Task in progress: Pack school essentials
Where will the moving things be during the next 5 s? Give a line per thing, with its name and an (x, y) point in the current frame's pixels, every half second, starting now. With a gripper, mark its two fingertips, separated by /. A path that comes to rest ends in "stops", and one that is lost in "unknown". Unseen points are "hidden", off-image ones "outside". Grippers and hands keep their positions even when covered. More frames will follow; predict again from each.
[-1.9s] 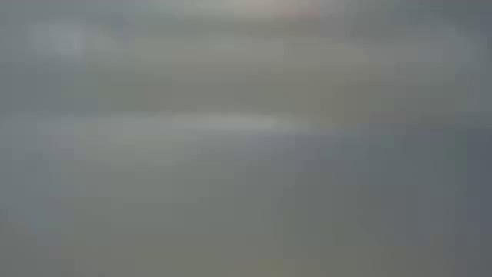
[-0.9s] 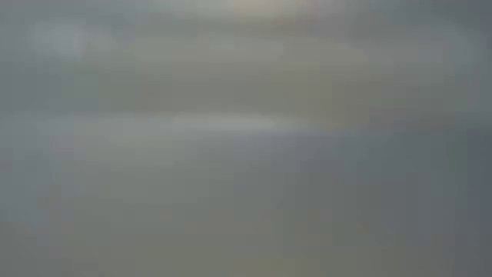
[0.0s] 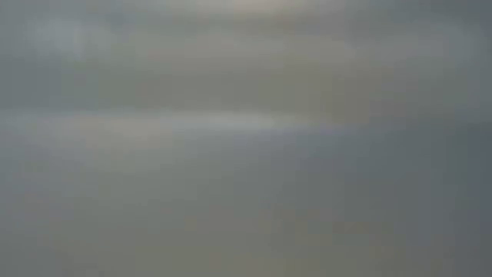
robot's left gripper: (129, 11)/(129, 11) (130, 50)/(130, 50) (138, 70)/(138, 70) (143, 95)/(145, 95) (147, 129)/(150, 129) (155, 157)/(158, 158) (158, 165)/(162, 166) (156, 166)/(159, 168) (158, 167)/(162, 168) (157, 169)/(161, 170) (157, 177)/(159, 178)
robot's right gripper: (420, 62)/(415, 64) (420, 62)/(415, 64) (420, 61)/(415, 64) (420, 61)/(415, 64) (413, 65)/(408, 67) (413, 64)/(408, 67) (412, 65)/(408, 67) (413, 71)/(409, 73) (394, 82)/(391, 84) (390, 85)/(388, 87) (390, 85)/(388, 87)

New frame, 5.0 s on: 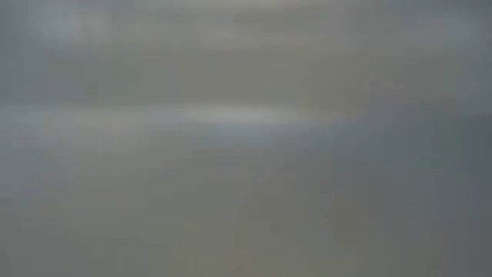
translucent white plastic box: (246, 149) (246, 149) (246, 149) (246, 149) (246, 148) (246, 146) (246, 145) (246, 144) (243, 151) (234, 172) (188, 186)
robot's left gripper: (157, 177)/(159, 178) (159, 176)/(159, 176) (171, 153)/(171, 153) (198, 117)/(198, 117) (232, 52)/(232, 52) outside outside outside outside outside outside
robot's right gripper: (390, 85)/(388, 87) (390, 85)/(388, 87) (390, 85)/(388, 87) (390, 85)/(388, 86) (389, 67)/(387, 69) (379, 55)/(376, 57) (385, 38)/(382, 41) stops

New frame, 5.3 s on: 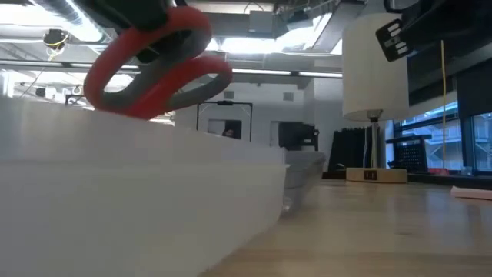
translucent white plastic box: (127, 189) (114, 191) (104, 189) stops
gray plastic tray: (265, 179) (248, 180) (234, 185) (237, 185) (235, 183) (229, 178) (229, 180) stops
red-handled scissors: (140, 94) (133, 115) (117, 127) (96, 123) (106, 163) (116, 179) (122, 189) (128, 200) (132, 208) stops
robot's left gripper: (158, 37)/(158, 36) (139, 110)/(137, 110) (100, 89)/(99, 89) (54, 81)/(51, 80) (77, 143)/(74, 143) (93, 181)/(85, 181) (124, 176)/(92, 172) (136, 28)/outside (149, 10)/outside (136, 24)/(130, 16) (141, 39)/(137, 33)
robot's right gripper: (410, 32)/(404, 35) outside/(411, 2) (413, 7)/(407, 11) (413, 8)/(407, 11) (413, 8)/(407, 11) (413, 8)/(407, 12) (413, 8)/(407, 12) (404, 12)/(399, 15) (346, 57)/(343, 59) (295, 83)/(291, 86) (280, 152)/(275, 151)

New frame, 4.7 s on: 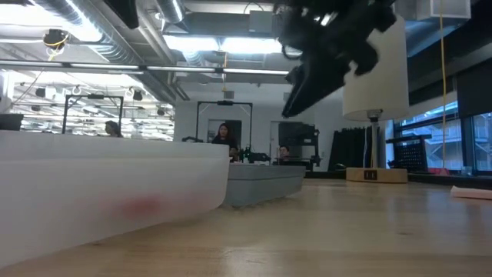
gray marker pen: hidden hidden hidden hidden hidden hidden (229, 122) (212, 108) (182, 83) (160, 66) (162, 82)
robot's left gripper: (134, 30)/(129, 22) (145, 42)/(141, 37) (145, 44)/(142, 38) (145, 44)/(142, 38) (145, 44)/(142, 38) (145, 44)/(141, 39) (134, 49)/(130, 44) (107, 21)/(102, 15) (88, 2)/outside outside outside
robot's right gripper: (288, 116)/(283, 118) (276, 169)/(271, 167) (279, 188)/(275, 186) (280, 192)/(277, 191) (278, 192)/(277, 191) (275, 180)/(275, 179) (261, 144)/(262, 145) (225, 83)/(227, 86) (185, 31)/(189, 39) (170, 71)/(175, 80) (178, 78)/(184, 87)

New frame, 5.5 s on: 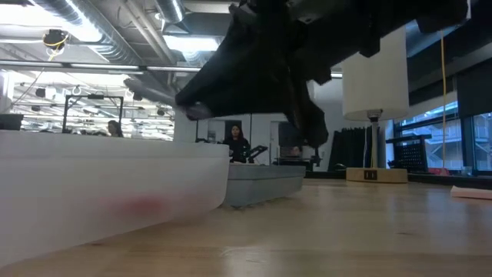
translucent white plastic box: (101, 189) (101, 189) (102, 190) (102, 190) (108, 189) (114, 187) (124, 186) (149, 182) (175, 179) (190, 177) (190, 177)
red-handled scissors: (132, 208) (132, 208) (135, 211) (133, 210) (151, 208) (169, 206) (183, 205) hidden hidden hidden hidden
gray marker pen: (165, 98) (114, 132) hidden hidden hidden hidden hidden hidden hidden hidden hidden
robot's left gripper: outside outside outside outside outside outside outside outside outside (68, 17)/(70, 7) outside
robot's right gripper: (179, 108)/(185, 116) (141, 146)/(150, 153) (146, 150)/(160, 160) (144, 136)/(157, 146) (167, 130)/(175, 135) (223, 177)/(227, 176) (231, 177)/(234, 176) (243, 174)/(245, 172) (245, 162)/(247, 159) (233, 93)/(234, 93) (238, 34)/(236, 38)

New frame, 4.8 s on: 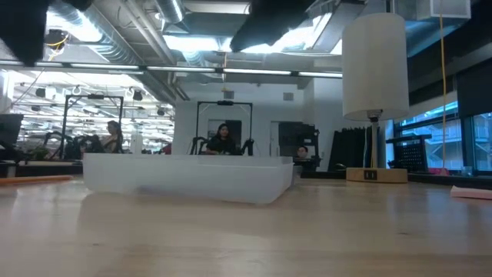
orange pencil: (32, 180) (32, 180) (32, 180) (32, 180) (32, 180) (32, 180) (35, 180) (49, 170) (92, 139) (164, 101) (204, 113)
robot's left gripper: (22, 69)/(29, 63) outside outside outside outside outside outside outside (16, 126)/(16, 126) (83, 109)/(82, 109) (126, 134)/(126, 134)
robot's right gripper: (234, 45)/(233, 48) (239, 30)/(237, 34) (239, 30)/(237, 34) (239, 30)/(237, 34) (240, 30)/(237, 34) (240, 31)/(238, 35) (241, 31)/(238, 35) (253, 44)/(251, 48) (270, 50)/(267, 54) (288, 4)/(284, 10) (289, 5)/(285, 10)

